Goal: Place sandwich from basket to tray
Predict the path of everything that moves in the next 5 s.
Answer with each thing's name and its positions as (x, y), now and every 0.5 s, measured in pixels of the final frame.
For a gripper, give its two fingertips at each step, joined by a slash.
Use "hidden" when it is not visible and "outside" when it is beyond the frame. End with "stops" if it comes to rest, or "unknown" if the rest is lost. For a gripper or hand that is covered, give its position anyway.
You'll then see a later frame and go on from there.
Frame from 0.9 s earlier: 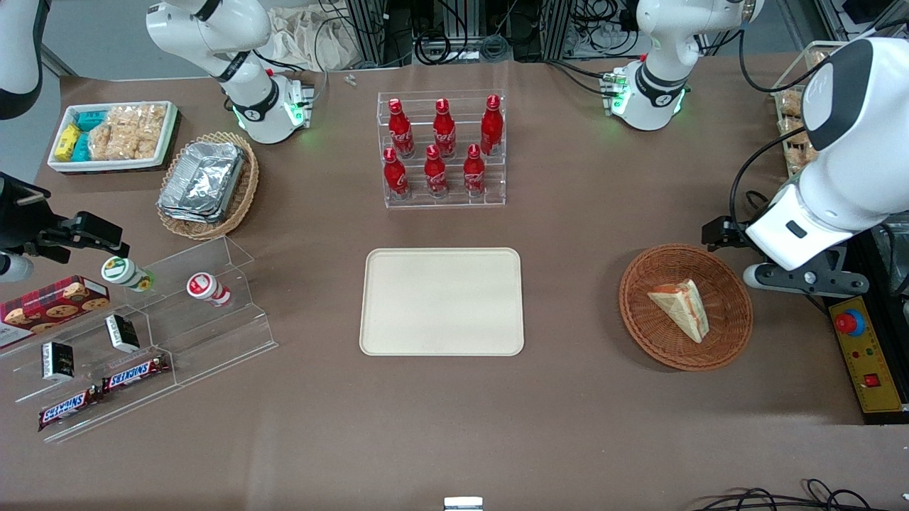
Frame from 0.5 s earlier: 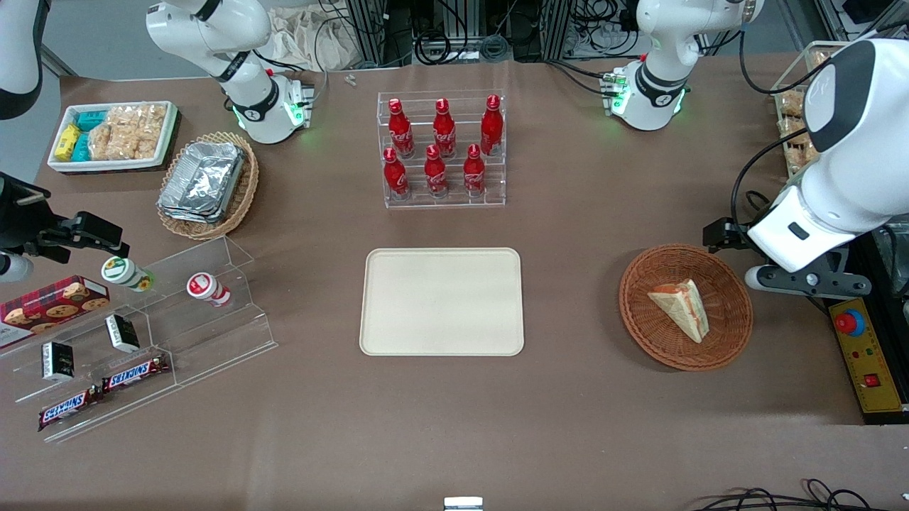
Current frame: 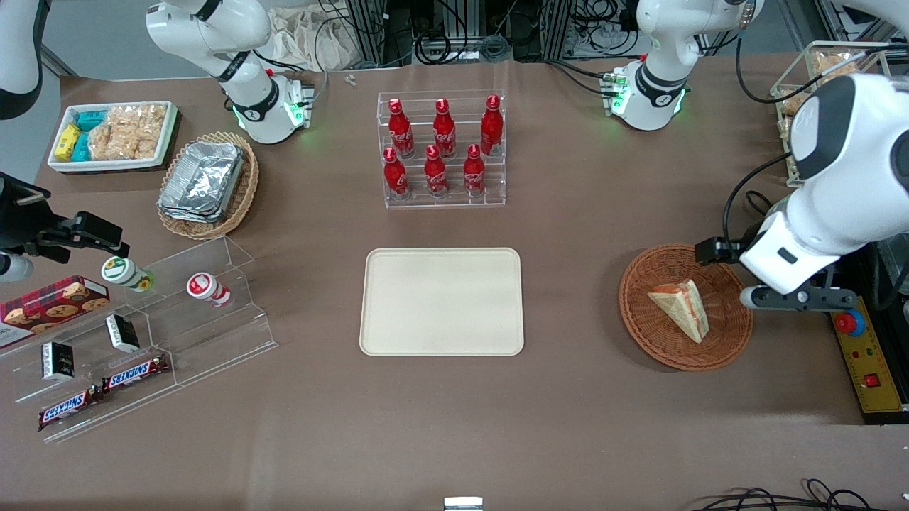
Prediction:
triangular wrapped sandwich: (683, 308) (683, 308) (683, 308) (683, 308) (683, 308) (683, 308) (682, 309) (689, 312) (663, 302) (627, 289) (592, 275)
gripper: (702, 269)/(756, 269) (687, 295)/(735, 288) (683, 312)/(722, 297) (678, 321)/(712, 301) (682, 323)/(712, 300) (674, 321)/(702, 299) (675, 317)/(692, 303) (683, 313)/(690, 308) (719, 296)/(727, 293) (708, 254)/(718, 253) (604, 254)/(613, 254)

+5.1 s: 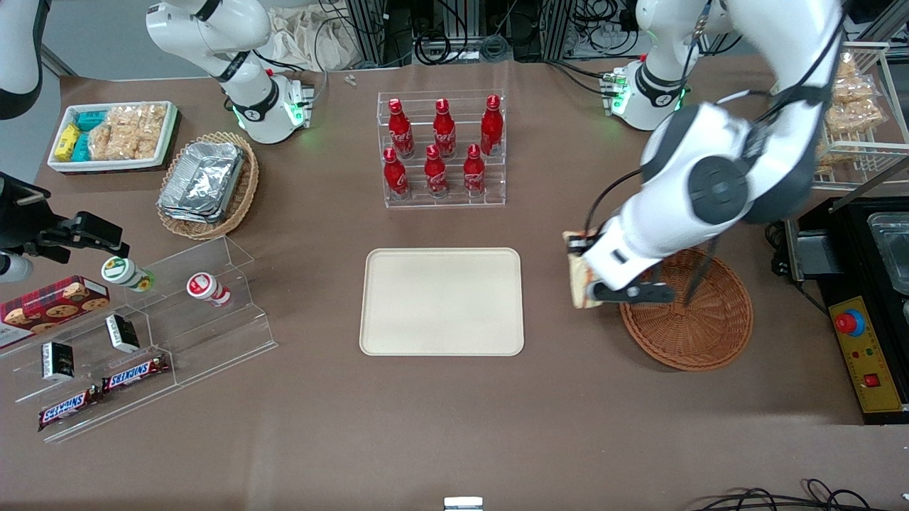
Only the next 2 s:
triangular wrapped sandwich: (585, 273) hidden hidden hidden (498, 309)
gripper: (585, 260)/(594, 260) (526, 283)/(534, 283) (501, 296)/(508, 297) (489, 306)/(508, 308) (480, 316)/(520, 314)

